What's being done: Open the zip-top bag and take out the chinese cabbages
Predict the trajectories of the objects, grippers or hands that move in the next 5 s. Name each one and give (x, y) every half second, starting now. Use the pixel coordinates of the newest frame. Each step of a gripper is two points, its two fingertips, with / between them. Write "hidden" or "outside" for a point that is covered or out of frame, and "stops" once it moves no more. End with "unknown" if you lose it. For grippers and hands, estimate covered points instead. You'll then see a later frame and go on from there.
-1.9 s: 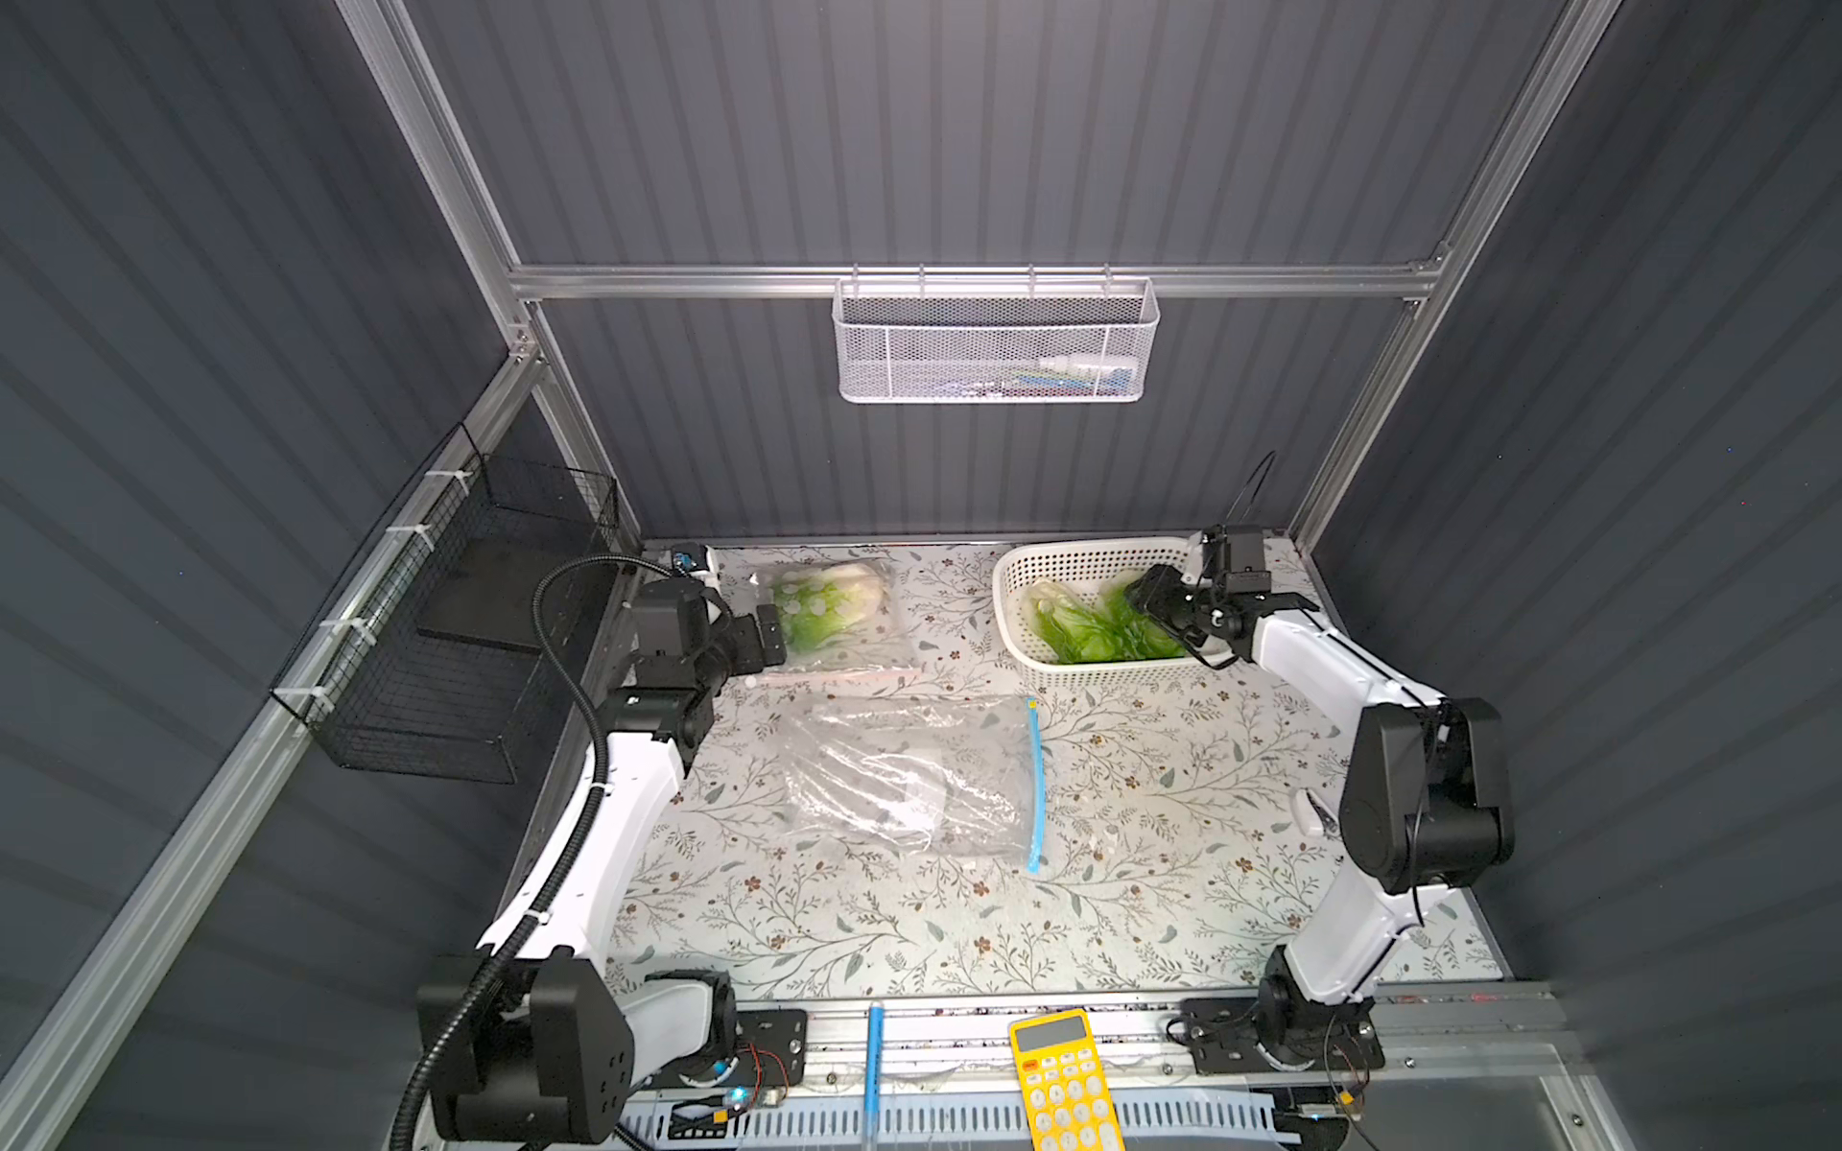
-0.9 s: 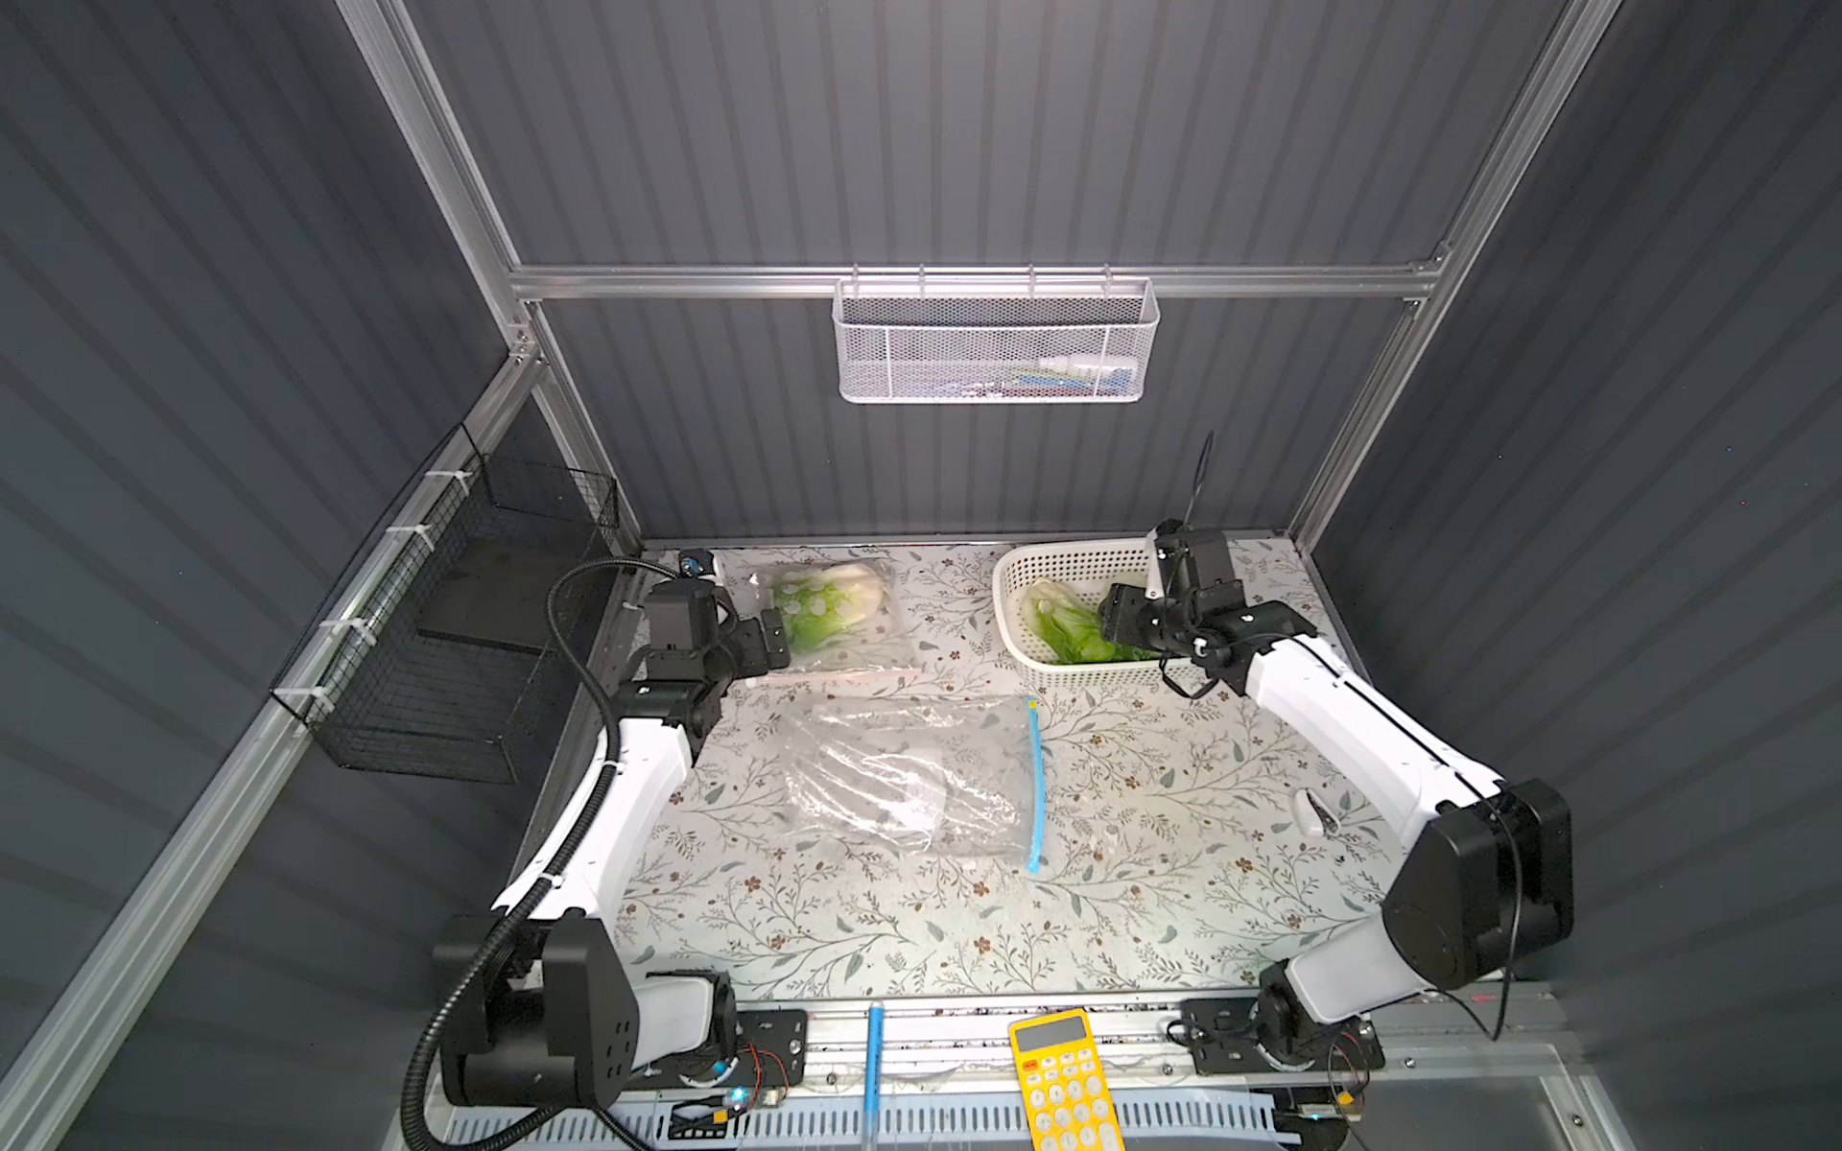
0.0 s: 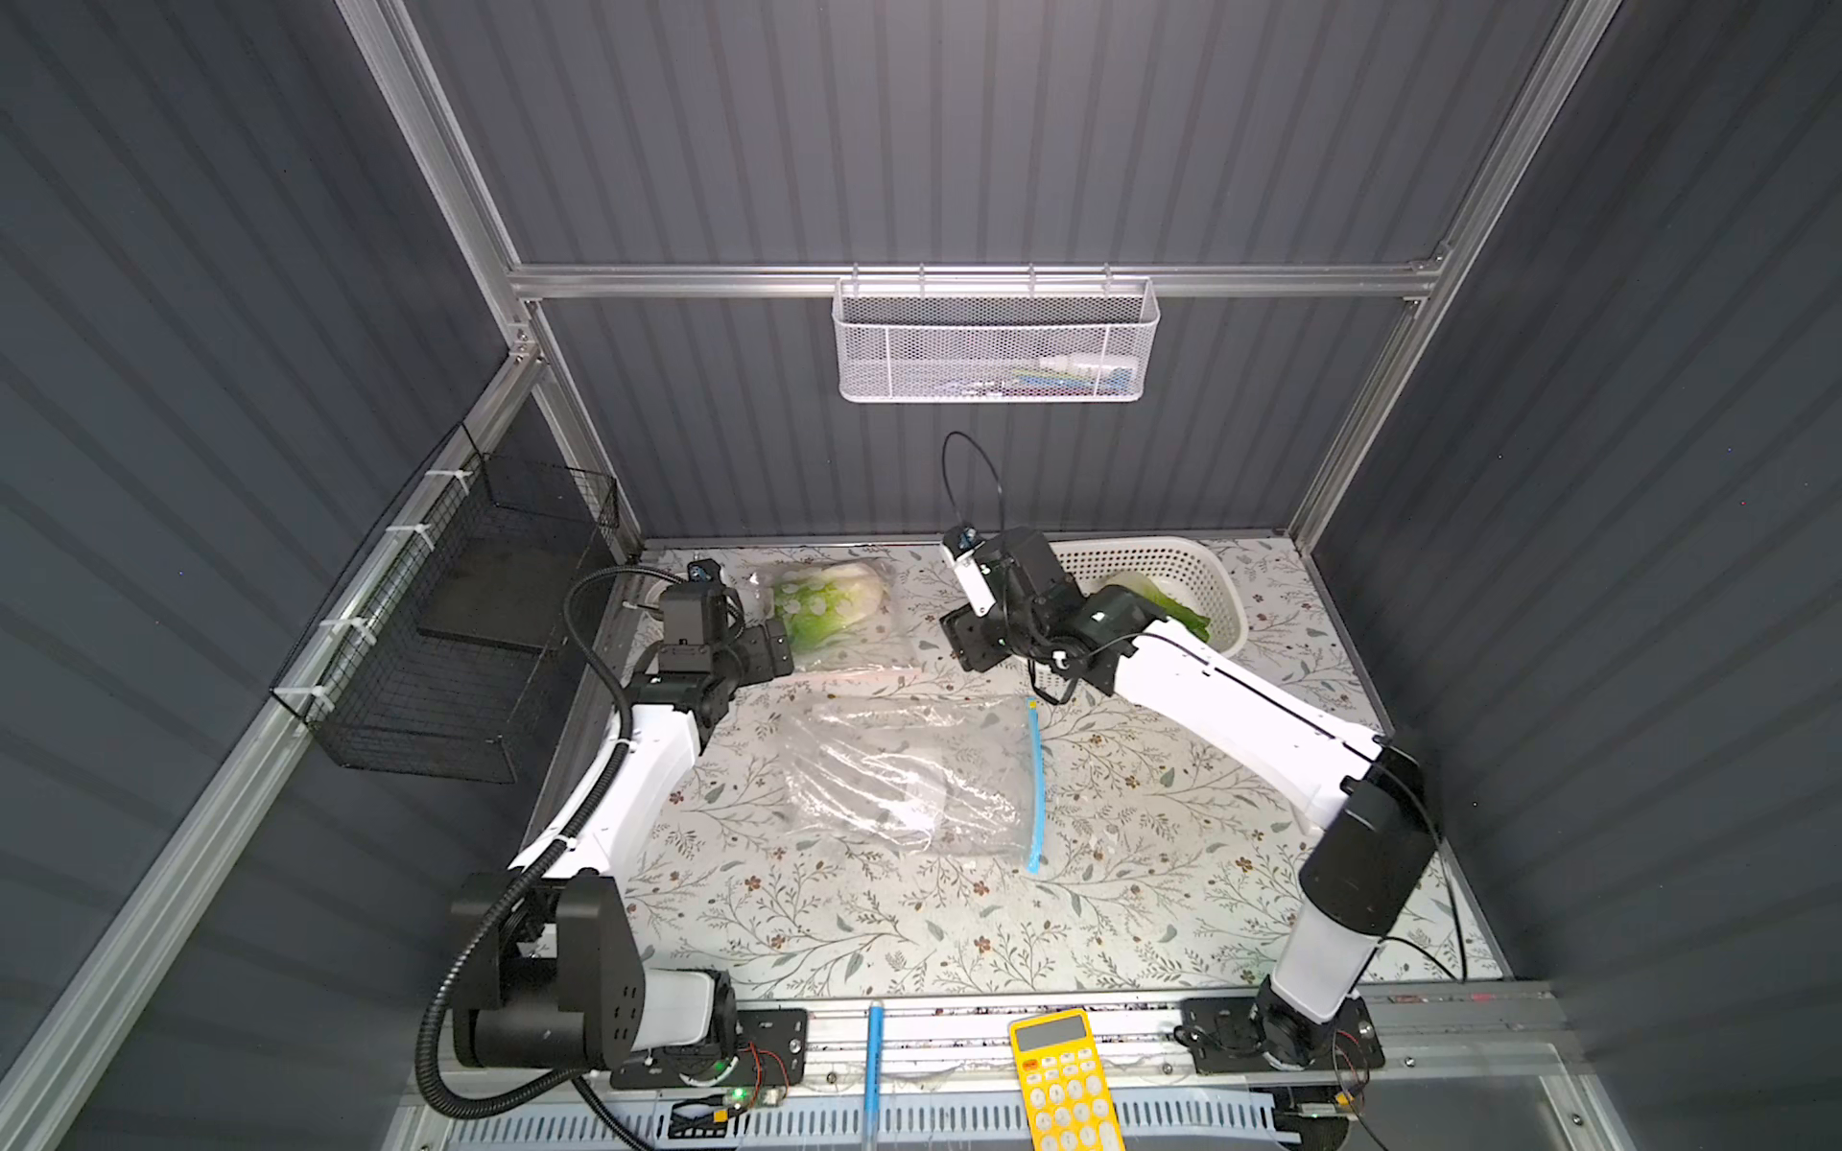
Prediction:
robot's right gripper: (944, 628)/(987, 602) (887, 683)/(918, 644) (871, 690)/(890, 656) (864, 681)/(879, 650) (871, 681)/(887, 638) (864, 678)/(884, 627) (862, 670)/(878, 629) (866, 653)/(869, 644) (867, 648)/(867, 648) (865, 626)/(865, 625) (869, 624)/(869, 623)

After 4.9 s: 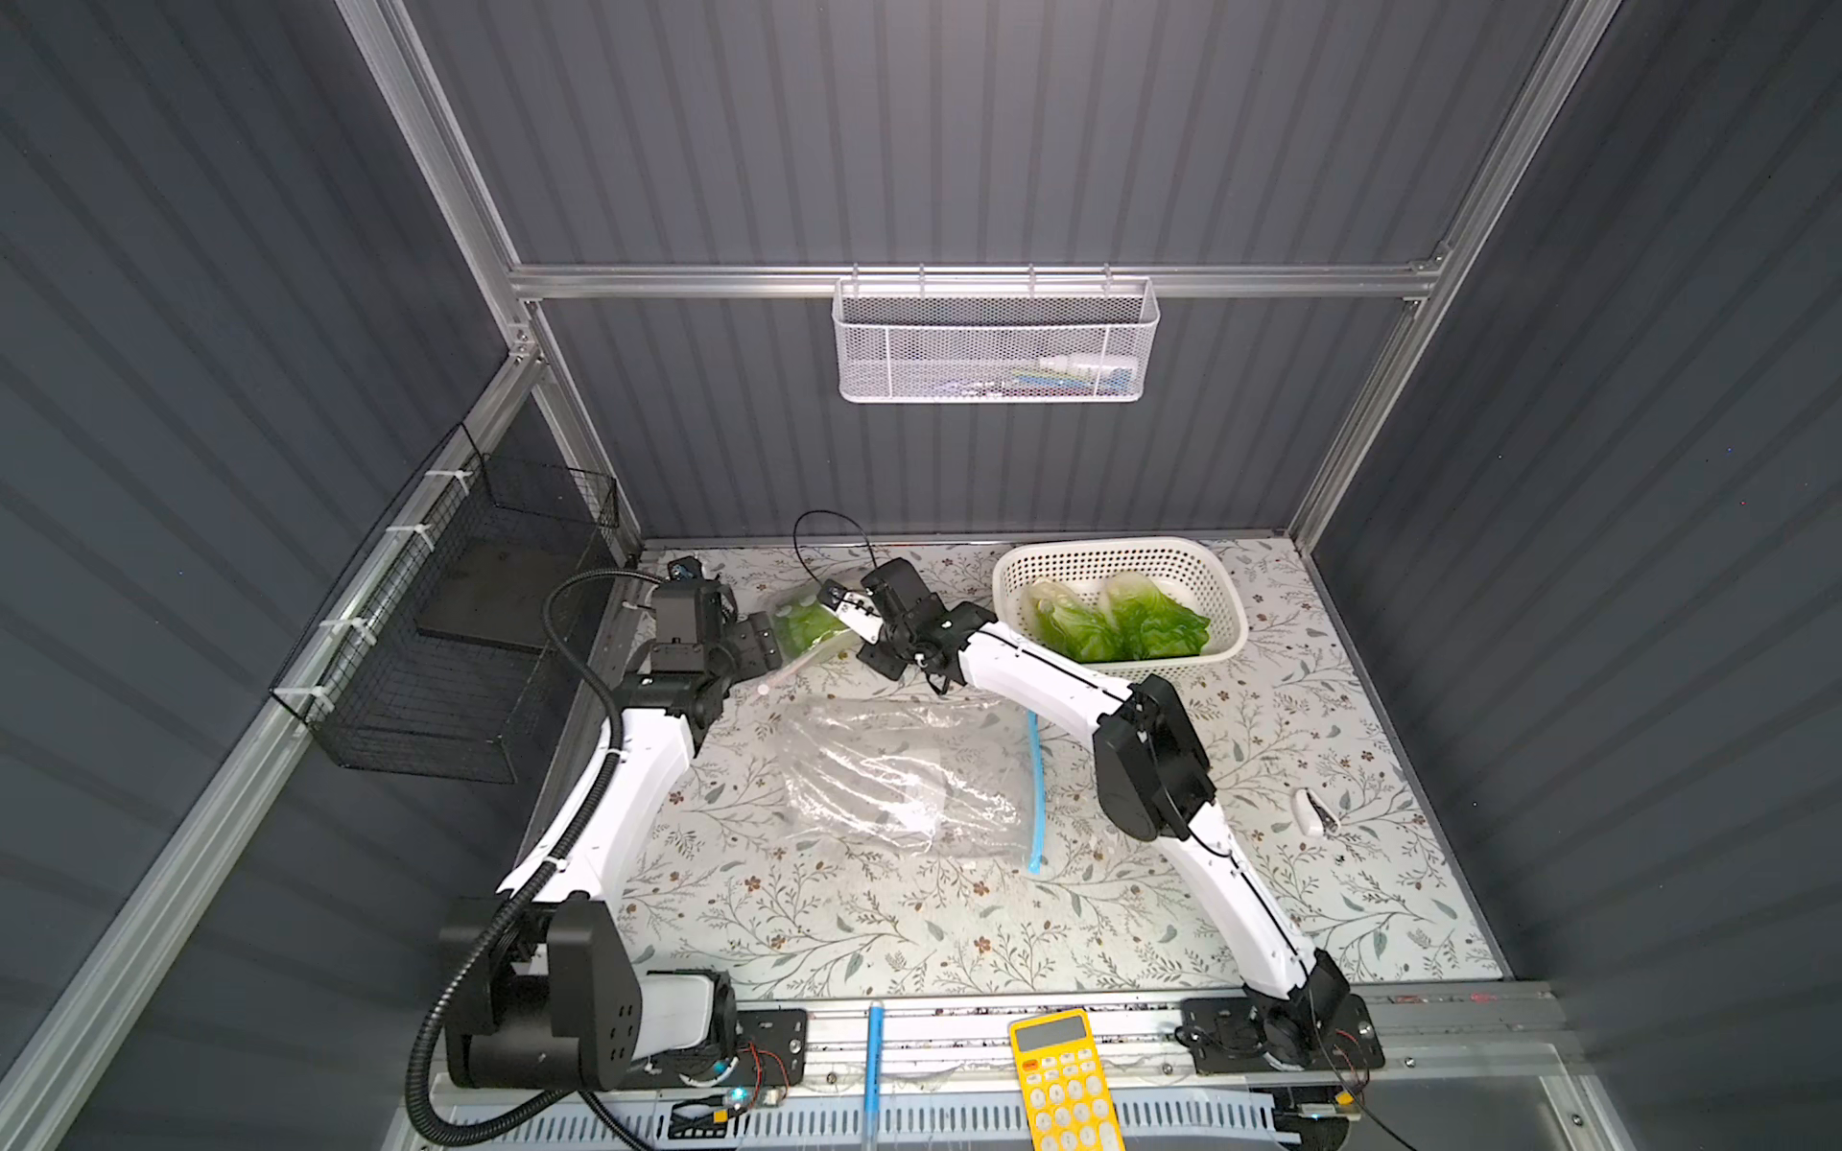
clear bag with pink zipper: (832, 622) (849, 645) (854, 597) (871, 643) (888, 704) (898, 751) (904, 763) stops
chinese cabbage: (835, 619) (852, 653) (862, 603) (882, 649) (897, 710) (904, 757) stops
robot's left gripper: (702, 649)/(763, 630) (697, 646)/(758, 627) (668, 637)/(731, 615) (668, 637)/(729, 615) (683, 634)/(743, 615) (728, 622)/(785, 616) (786, 631)/(832, 644) (797, 655)/(842, 680) (809, 659)/(851, 688) (829, 675)/(856, 695) (809, 671)/(851, 700)
robot's right gripper: (869, 630)/(869, 629) (871, 601)/(872, 601) (884, 553)/(885, 553) (910, 579)/(911, 578) (931, 691)/(932, 691) (942, 729)/(942, 728) (947, 748)/(947, 748) stops

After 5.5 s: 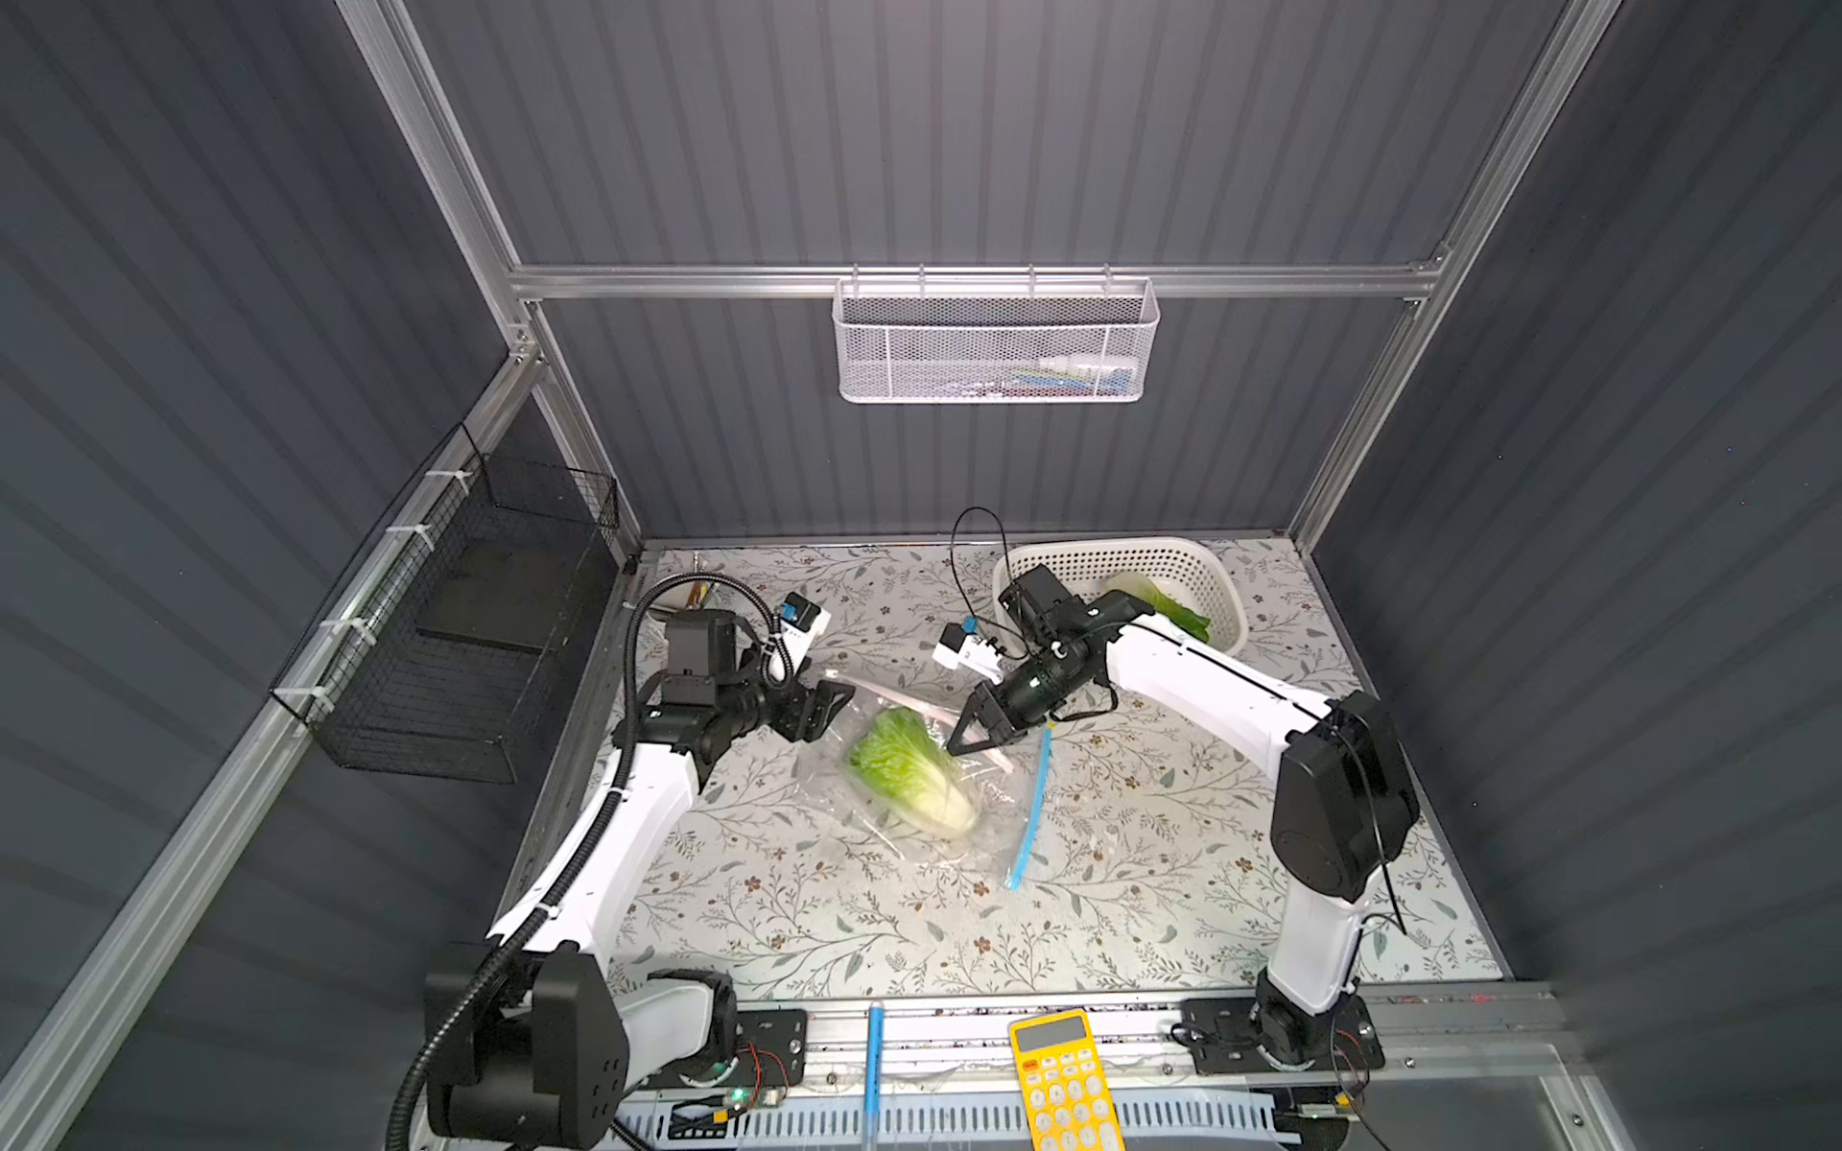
robot's left gripper: (813, 665)/(853, 692) (834, 676)/(842, 682) (841, 679)/(842, 679) (849, 687)/(850, 687) (853, 689)/(854, 690) (854, 690)/(855, 691) (834, 674)/(854, 690) (832, 674)/(845, 683) (838, 670)/(856, 685) (855, 672)/(874, 691) (864, 676)/(877, 691)
robot's right gripper: (950, 749)/(950, 748) (951, 752)/(951, 752) (946, 750)/(956, 746) (947, 722)/(977, 706) (907, 702)/(932, 677) (904, 703)/(912, 695) (908, 707)/(909, 707) (911, 714)/(912, 714) (913, 720)/(913, 720) (923, 721)/(923, 720) (933, 720)/(933, 720)

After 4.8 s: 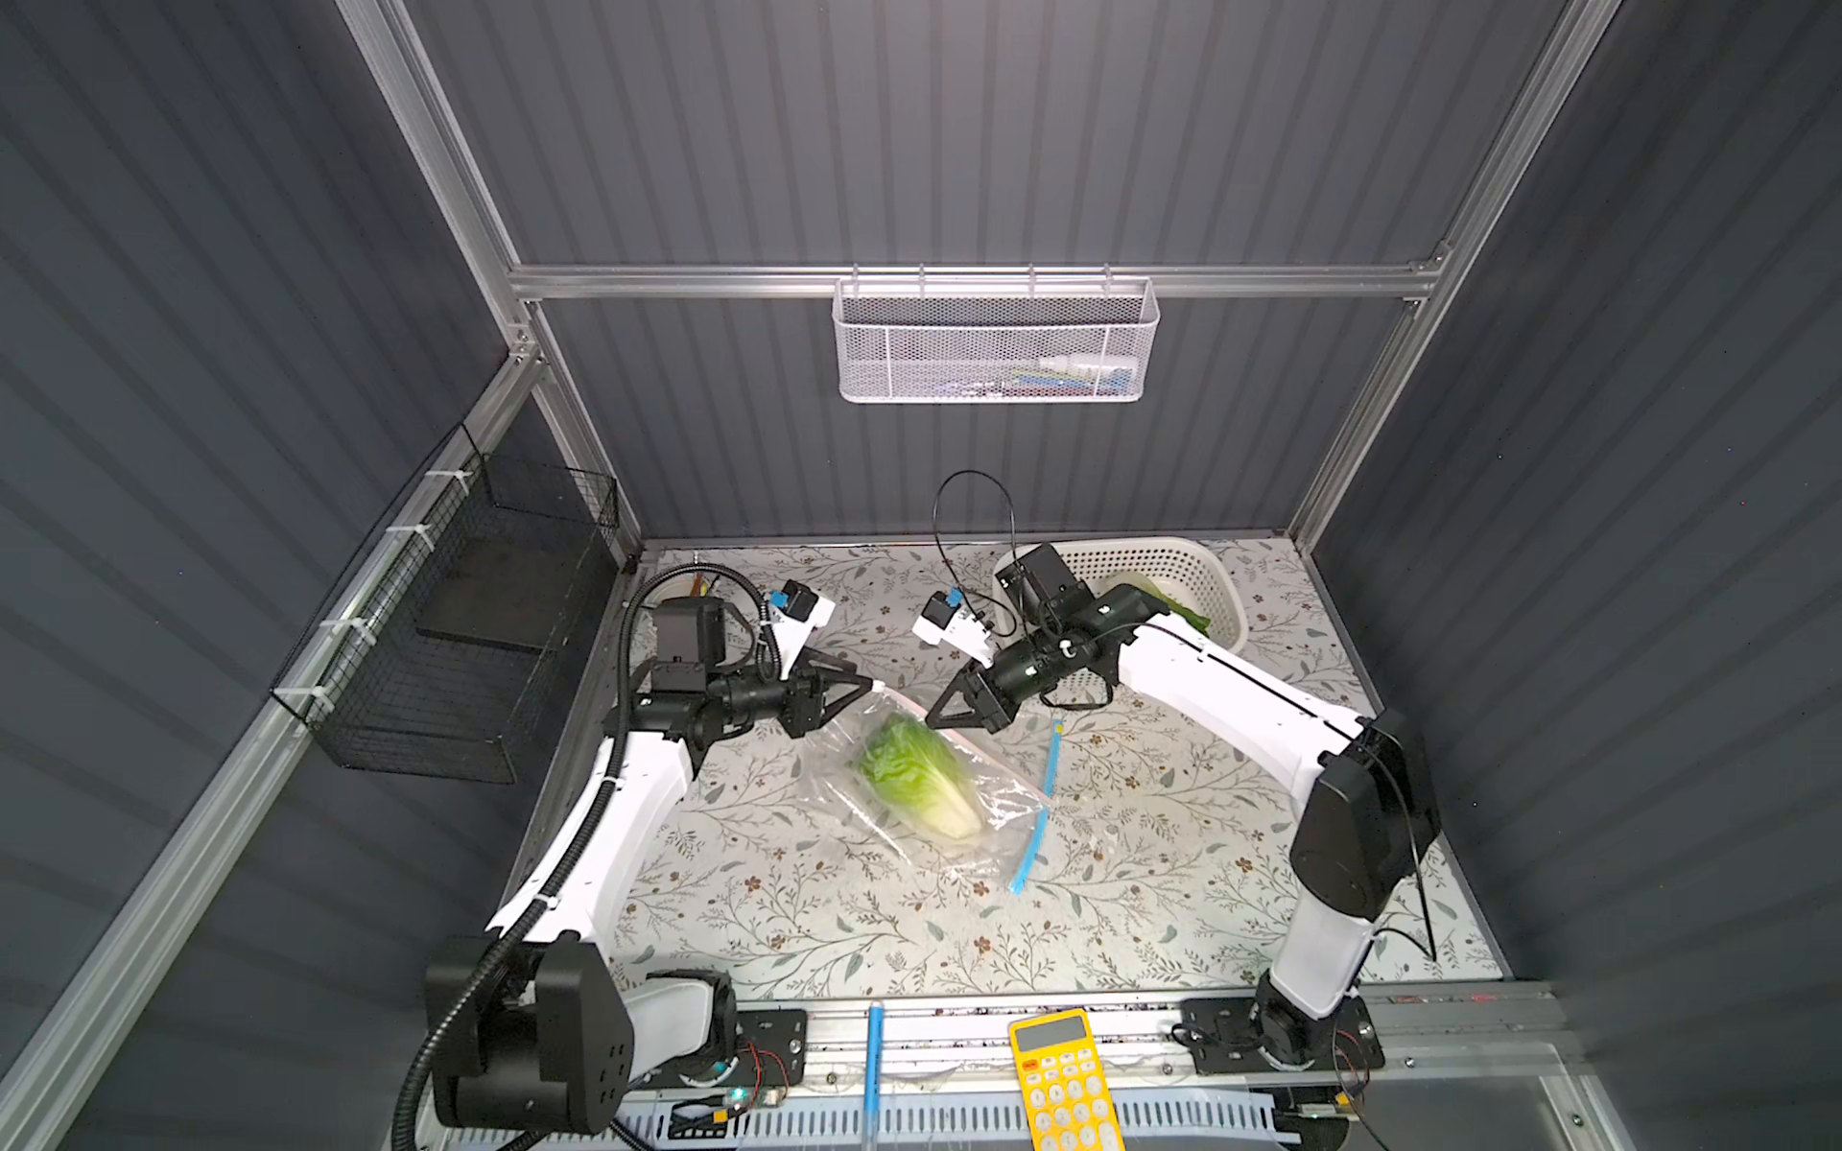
robot's right gripper: (928, 722)/(929, 722) (933, 721)/(933, 720) (933, 721)/(933, 721) (933, 720)/(933, 720) (925, 714)/(938, 695) (912, 666)/(921, 652) (889, 667)/(896, 656) (886, 669)/(892, 661) stops

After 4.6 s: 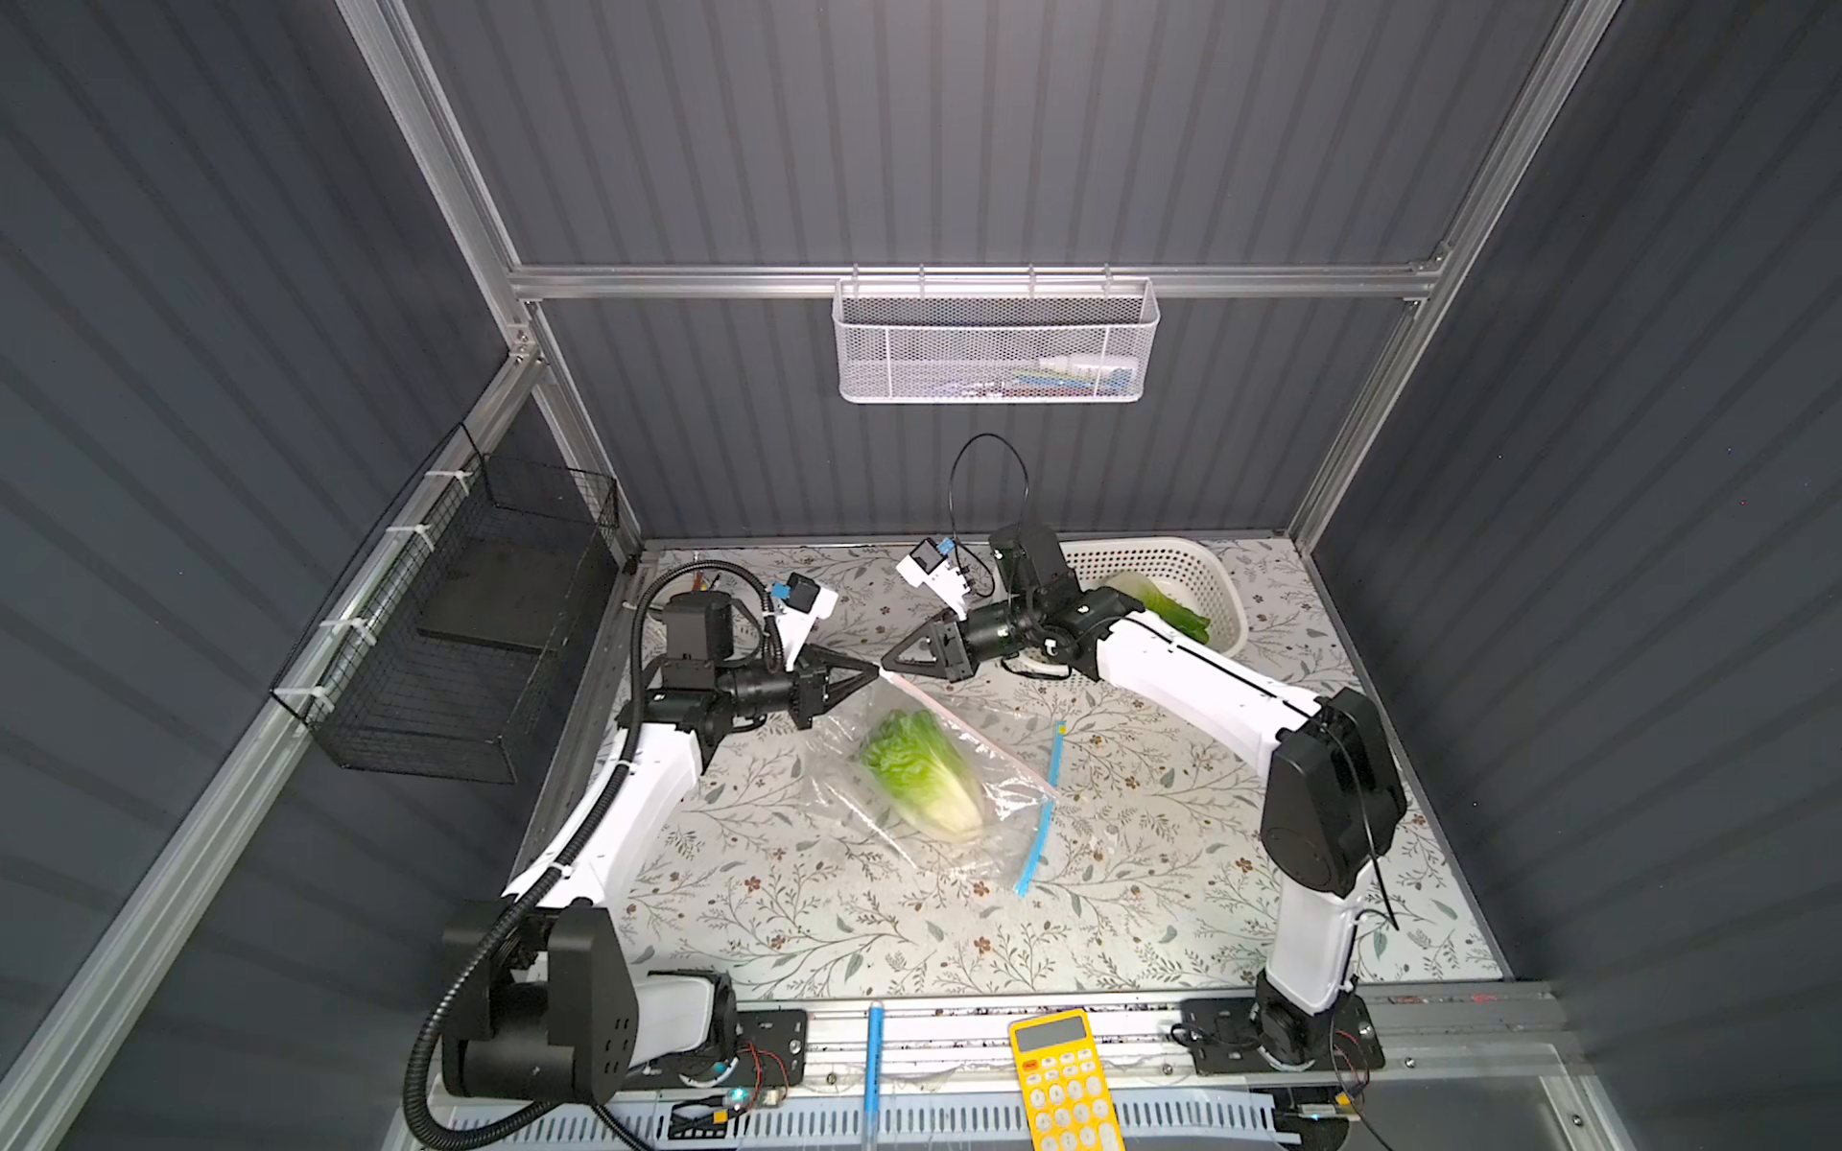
clear bag with pink zipper: (927, 765) (920, 759) (913, 752) (904, 743) (901, 740) (901, 740) (903, 733) (905, 722) (910, 712) (932, 711) (941, 716)
chinese cabbage: (921, 771) (914, 768) (907, 763) (899, 754) (893, 749) (892, 746) (896, 740) (899, 733) (905, 730) (930, 731) (935, 737)
robot's left gripper: (875, 670)/(875, 671) (865, 666)/(866, 667) (848, 650)/(849, 650) (828, 639)/(829, 640) (814, 635)/(815, 635) (809, 635)/(810, 636) (824, 640)/(825, 640) (844, 639)/(844, 639) (862, 642)/(863, 642) (904, 665)/(905, 665) (926, 686)/(927, 686)
robot's right gripper: (885, 666)/(886, 665) (891, 674)/(892, 673) (906, 688)/(907, 686) (927, 704)/(928, 702) (951, 720)/(953, 718) (975, 731)/(977, 730) (982, 728)/(983, 726) (974, 695)/(976, 693) (984, 671)/(986, 669) (980, 652)/(983, 650) (979, 647)/(984, 645)

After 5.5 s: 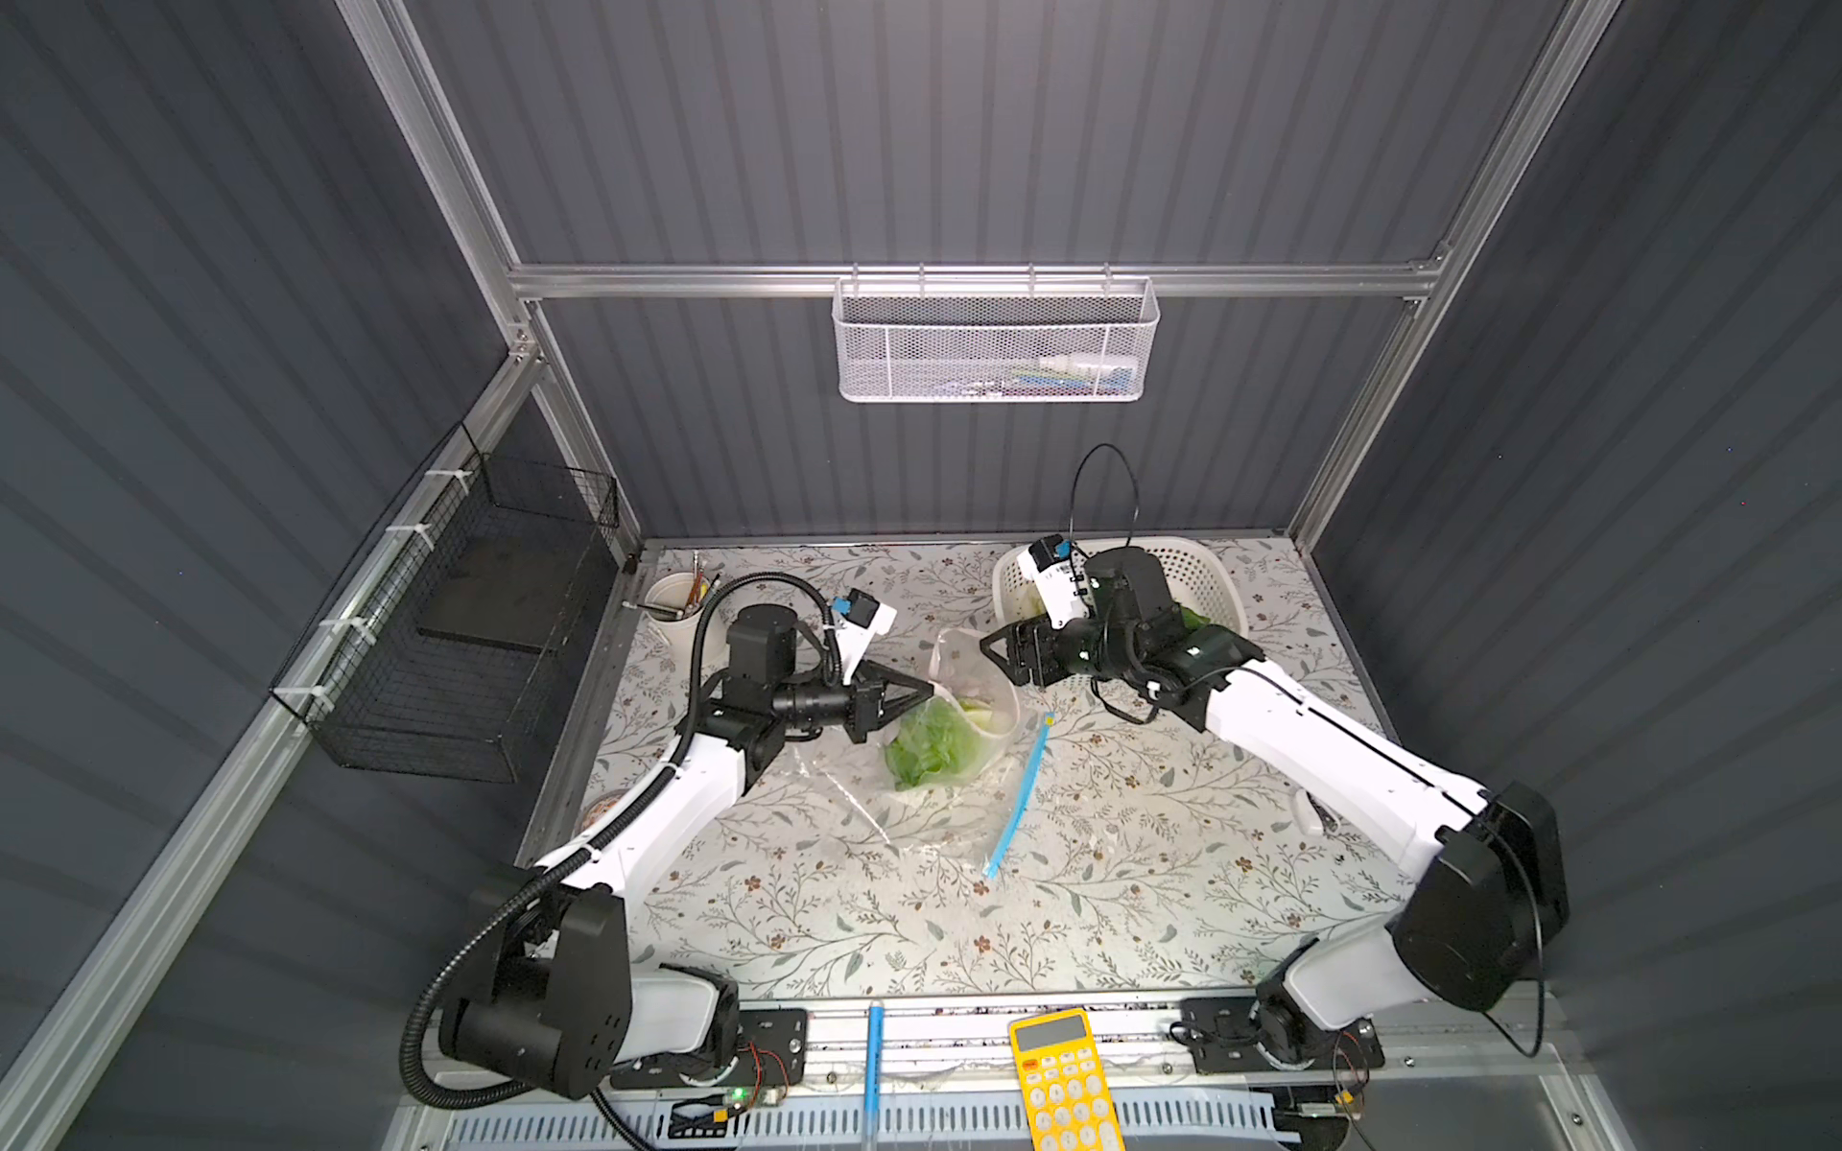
clear bag with pink zipper: (944, 722) (947, 725) (947, 731) (950, 735) (952, 739) (961, 755) (969, 762) (970, 763) (945, 703) (934, 710) (928, 738)
robot's left gripper: (933, 692)/(934, 692) (939, 697)/(939, 697) (945, 704)/(945, 704) (939, 702)/(947, 712) (909, 685)/(943, 714) (912, 642)/(949, 671) (957, 671)/(980, 687) (982, 711)/(985, 713) (953, 652)/(954, 652) (922, 646)/(923, 646) (941, 698)/(942, 698)
robot's right gripper: (982, 645)/(1022, 629) (1014, 679)/(1061, 670) (1012, 702)/(1053, 701) (1015, 706)/(1016, 706) (1024, 713)/(1024, 713) (1029, 729)/(1030, 729) (1036, 727)/(1036, 727) (1036, 727)/(1036, 727) (1007, 696)/(1008, 696) (972, 681)/(972, 681) (991, 716)/(1018, 715)

